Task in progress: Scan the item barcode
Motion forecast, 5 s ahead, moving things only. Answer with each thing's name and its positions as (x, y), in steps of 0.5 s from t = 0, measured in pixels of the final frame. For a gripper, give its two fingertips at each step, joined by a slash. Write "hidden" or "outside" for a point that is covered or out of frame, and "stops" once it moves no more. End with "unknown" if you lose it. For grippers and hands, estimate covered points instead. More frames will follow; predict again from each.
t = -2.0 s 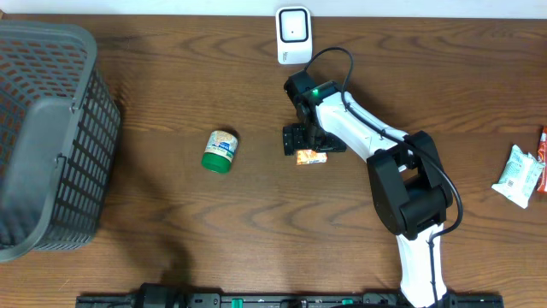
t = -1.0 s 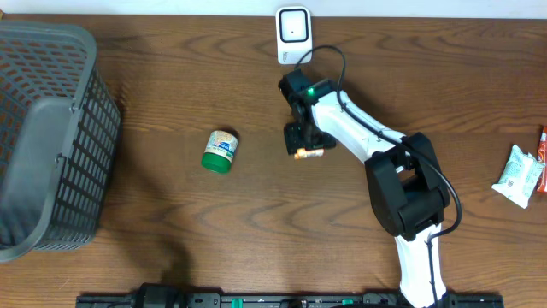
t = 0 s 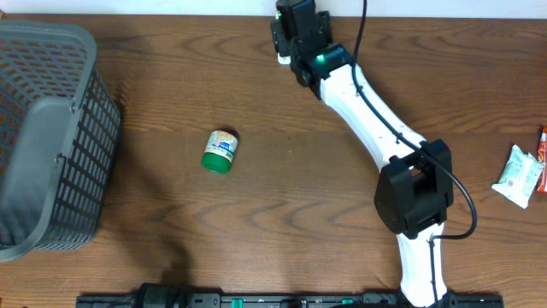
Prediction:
small orange packet: hidden hidden (310, 68) (317, 70) (323, 72) hidden (322, 172) (322, 172) (323, 173) hidden (327, 179)
robot's right gripper: (283, 22)/(318, 16) (294, 59)/(334, 54) (301, 82)/(335, 74) (307, 74)/(327, 70) (320, 83)/(330, 80) (328, 157)/(342, 155) (292, 157)/(331, 146) (296, 139)/(296, 139) (304, 160)/(304, 160) (335, 197)/(335, 197) (332, 191)/(332, 191)

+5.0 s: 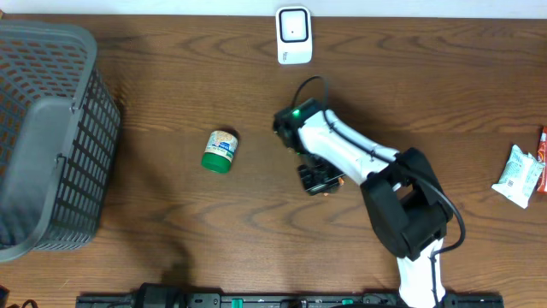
small orange packet: (327, 179) (323, 180) hidden hidden hidden (343, 163) (343, 163) (343, 163) (344, 162) (347, 156) (338, 98)
robot's right gripper: (332, 191)/(332, 191) (306, 198)/(306, 198) (334, 179)/(334, 179) (328, 163)/(349, 157) (309, 148)/(346, 165) (324, 152)/(359, 170) (330, 150)/(364, 163) (329, 153)/(365, 165) (334, 154)/(356, 161) (340, 154)/(360, 159) (329, 87)/(349, 89)

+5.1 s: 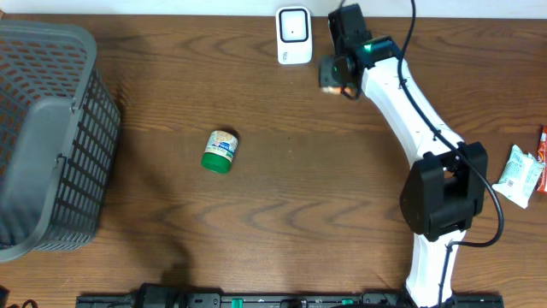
small orange packet: (336, 84) hidden hidden hidden hidden (456, 108) (502, 146) (530, 170) stops
robot's right gripper: (323, 71)/(345, 71) (305, 6)/(326, 3) (296, 10)/(311, 8) (301, 17)/(313, 14) (357, 83)/(370, 81) (482, 107)/(496, 110) (512, 138)/outside (389, 88)/(429, 105) (229, 116)/(271, 125) (204, 139)/(245, 146) (202, 149)/(241, 156)

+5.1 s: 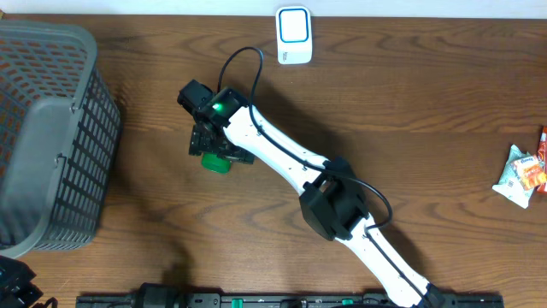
white jar with green lid: (220, 151) (221, 154) (226, 162) (232, 174) (237, 181) (243, 197) (243, 203) stops
robot's right gripper: (203, 151)/(241, 158) (206, 156)/(229, 161) (216, 168)/(239, 171) (221, 178)/(246, 182) (220, 184)/(247, 187) (230, 209)/(254, 215) (227, 198)/(263, 210) (223, 164)/(263, 172) (214, 196)/(250, 167) (222, 214)/(248, 178) (235, 214)/(258, 179)

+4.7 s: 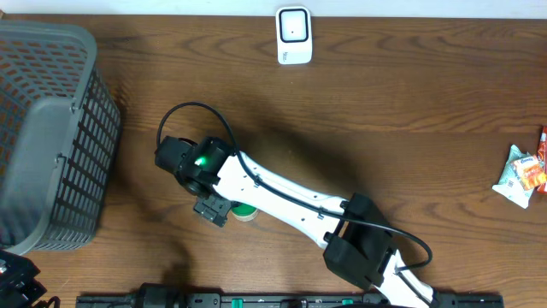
white jar with green lid: (244, 203) (244, 203) (244, 202) (247, 201) (265, 190) (295, 164) (307, 152) (306, 153) (306, 154) (301, 142) (294, 104)
robot's right gripper: (221, 211)/(244, 174) (231, 215)/(255, 182) (232, 221)/(259, 192) (237, 213)/(259, 194) (251, 193)/(275, 186) (281, 163)/(306, 167) (291, 150)/(313, 159) (291, 152)/(313, 161) (291, 154)/(314, 163) (289, 152)/(309, 161) (275, 110)/(293, 115)

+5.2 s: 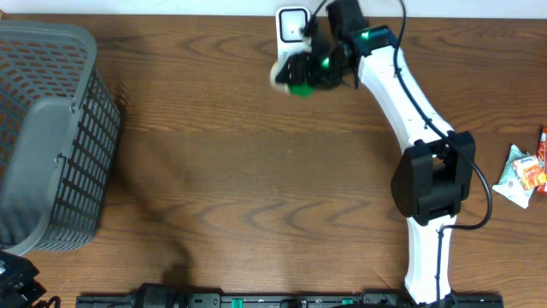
white jar with green lid: (293, 77) hidden hidden (295, 14) (316, 27) (422, 75) (497, 131) (500, 153) stops
robot's right gripper: (280, 73)/(299, 76) outside (299, 4)/(323, 7) (284, 15)/(307, 16) (300, 28)/(325, 28) (417, 73)/(447, 82) (500, 124)/(522, 143) (491, 153)/(508, 173) (478, 139)/(503, 172) (508, 104)/(536, 142) outside

